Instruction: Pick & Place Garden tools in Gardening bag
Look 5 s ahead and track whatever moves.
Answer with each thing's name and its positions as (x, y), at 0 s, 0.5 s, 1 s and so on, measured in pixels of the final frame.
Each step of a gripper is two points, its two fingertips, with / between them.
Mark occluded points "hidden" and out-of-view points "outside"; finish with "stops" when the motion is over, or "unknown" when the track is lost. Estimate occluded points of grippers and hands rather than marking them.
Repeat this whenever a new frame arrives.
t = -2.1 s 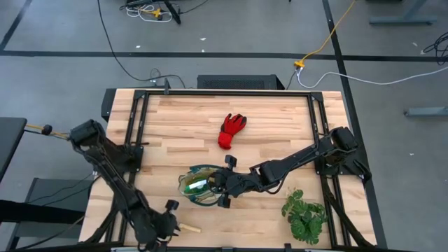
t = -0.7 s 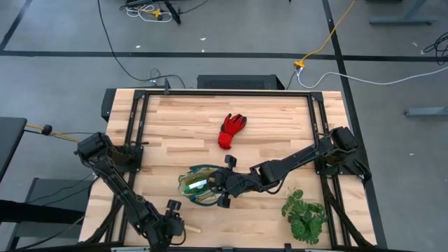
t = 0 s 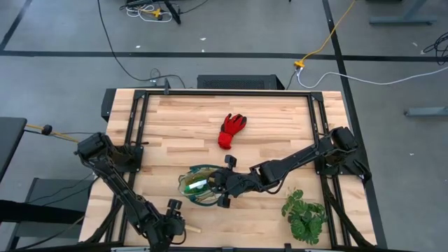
wooden-handled garden tool: (179, 225) (179, 225) (179, 226) (179, 227) (179, 226) (179, 222) (179, 217) (178, 212) (175, 184) (181, 174) (195, 176)
robot's left gripper: (183, 223)/(180, 232) (183, 221)/(181, 231) (185, 221)/(183, 230) (184, 224)/(183, 228) (185, 223)/(184, 227) (184, 222)/(183, 225) (184, 221)/(183, 225) (185, 211)/(185, 215) (180, 182)/(181, 185) (185, 169)/(185, 173) (186, 174)/(185, 178)

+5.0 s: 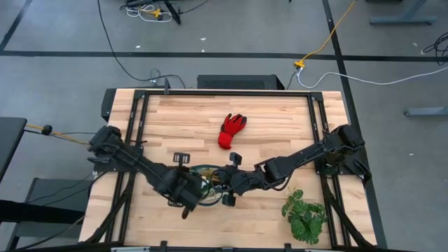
wooden-handled garden tool: (195, 176) (202, 176) (204, 176) stops
robot's left gripper: (186, 174)/(185, 178) (186, 169)/(185, 173) (190, 170)/(190, 174) (196, 172)/(196, 176) (198, 174)/(198, 178) (199, 174)/(199, 180) (198, 163)/(198, 168) (192, 140)/(193, 146) (192, 133)/(192, 138) (191, 124)/(192, 127) (187, 119)/(187, 122)
robot's right gripper: (213, 181)/(214, 175) (216, 180)/(217, 175) (217, 180)/(218, 175) (216, 180)/(218, 174) (216, 180)/(218, 174) (217, 180)/(218, 174) (217, 180)/(218, 174) (220, 175)/(221, 170) (222, 153)/(224, 147) (226, 134)/(229, 129) (231, 120)/(233, 115)

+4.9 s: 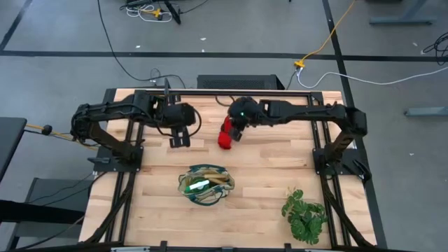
robot's right gripper: (229, 122)/(231, 117) (234, 117)/(237, 114) (233, 119)/(237, 116) (234, 120)/(237, 117) (232, 122)/(238, 119) (228, 124)/(236, 120) (226, 126)/(234, 122) (225, 128)/(234, 124) (228, 128)/(232, 126) (229, 128)/(229, 128) (227, 126)/(227, 126)

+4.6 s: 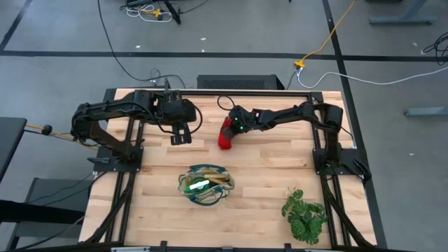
red and black glove: (227, 132) (226, 131) (225, 130) (220, 137) (218, 149) (218, 156) (217, 160) (217, 164) (216, 168) (216, 170) (216, 173)
robot's right gripper: (229, 129)/(229, 128) (227, 125)/(227, 125) (226, 123)/(226, 122) (220, 129)/(220, 129) (217, 142)/(218, 141) (217, 150)/(217, 150) (214, 156)/(214, 156) (214, 155)/(214, 155) (216, 159)/(216, 159) (214, 158)/(214, 158) (216, 167)/(216, 166)

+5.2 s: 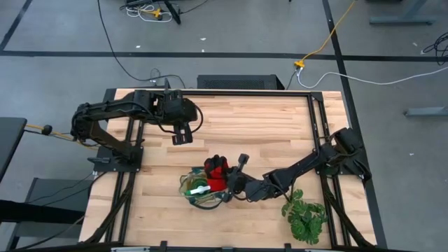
red and black glove: (216, 174) (214, 181) (213, 186) (212, 191) stops
green gardening bag: (206, 188) (206, 190) (206, 194) (206, 197) (208, 200) stops
robot's right gripper: (216, 168)/(216, 167) (212, 177)/(213, 175) (212, 184)/(212, 183) (209, 189)/(209, 188) (208, 192)/(208, 191) (207, 192)/(207, 190) (207, 196)/(206, 187) (206, 202)/(204, 189) (206, 198)/(205, 186) (211, 163)/(216, 152) (214, 142)/(219, 133)

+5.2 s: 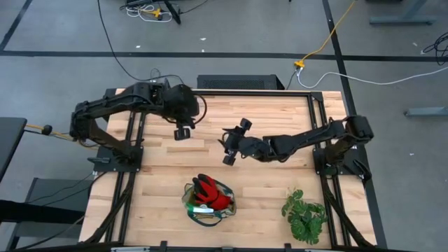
robot's left gripper: (195, 116)/(195, 119) (182, 128)/(182, 131) (178, 131)/(179, 133) (183, 139)/(183, 142) (182, 144)/(182, 146) (182, 144)/(182, 146) (174, 141)/(174, 144) stops
robot's right gripper: (218, 138)/(223, 129) (235, 136)/(239, 128) (256, 134)/(259, 126) (262, 138)/(265, 130) (262, 138)/(265, 131) (267, 134)/(270, 126) (293, 120)/(294, 112) (327, 111)/(325, 103) (315, 117)/(315, 109) (281, 150)/(280, 140) (280, 149)/(280, 139)

